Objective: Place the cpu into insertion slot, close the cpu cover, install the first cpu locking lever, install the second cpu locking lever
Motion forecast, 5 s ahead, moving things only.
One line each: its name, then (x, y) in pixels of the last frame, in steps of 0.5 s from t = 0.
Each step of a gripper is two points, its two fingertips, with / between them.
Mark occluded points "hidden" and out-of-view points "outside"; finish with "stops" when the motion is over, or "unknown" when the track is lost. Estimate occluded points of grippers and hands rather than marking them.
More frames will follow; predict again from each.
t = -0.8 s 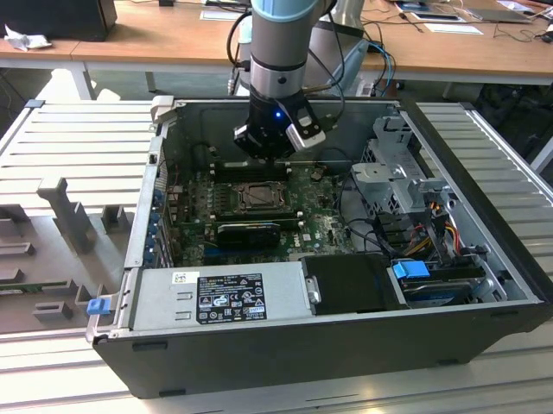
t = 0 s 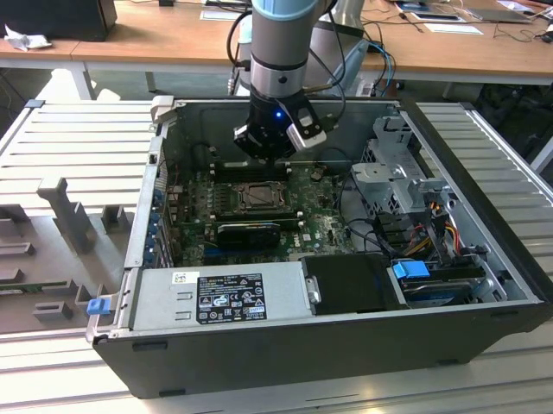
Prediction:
gripper: (269, 173)/(269, 173) (269, 174)/(269, 174) (269, 175)/(269, 175) (270, 173)/(269, 173) (270, 173)/(270, 173) (271, 180)/(271, 180) (272, 184)/(271, 184) (272, 184)/(272, 184) (272, 187)/(272, 187) (273, 193)/(272, 193) (273, 198)/(272, 198)

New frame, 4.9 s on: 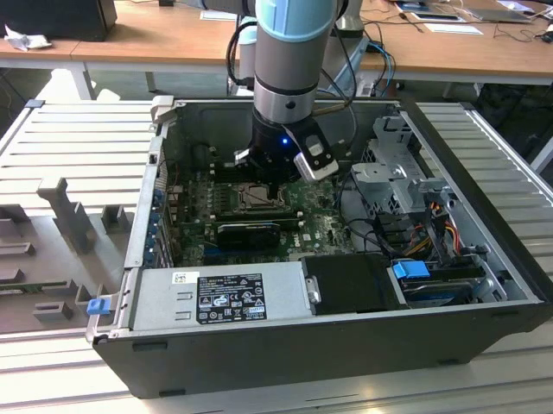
metal cpu locking lever: (276, 202) (272, 202) (268, 204) (263, 206) (262, 208) (261, 209) stops
gripper: (273, 197)/(273, 197) (265, 199)/(265, 199) (259, 203)/(258, 203) (251, 206)/(251, 206) (250, 210)/(250, 211) (245, 211)/(245, 211) (240, 213)/(239, 213) stops

